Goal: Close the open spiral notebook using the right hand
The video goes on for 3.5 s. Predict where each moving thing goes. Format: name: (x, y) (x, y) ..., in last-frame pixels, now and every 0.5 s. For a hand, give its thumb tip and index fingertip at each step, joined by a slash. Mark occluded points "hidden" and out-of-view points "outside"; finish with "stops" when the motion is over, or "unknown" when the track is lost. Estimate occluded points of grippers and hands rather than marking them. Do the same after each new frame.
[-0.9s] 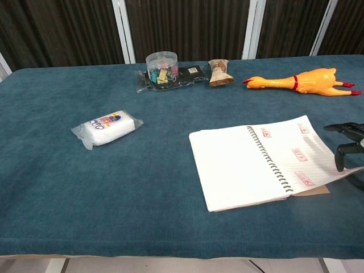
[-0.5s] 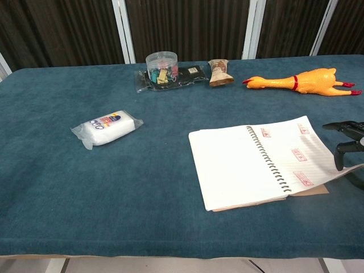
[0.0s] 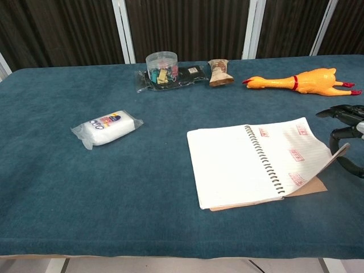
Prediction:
spiral notebook with brown cover: (260, 162) (254, 159) (243, 158) (233, 152) (229, 157) (228, 164) stops
black and silver robot hand: (338, 159)/(334, 154) (315, 143)/(309, 134) (273, 140)/(266, 136) (227, 143)/(220, 140) (198, 162)/(193, 164) (192, 158)/(173, 134) (215, 149)/(189, 93) outside

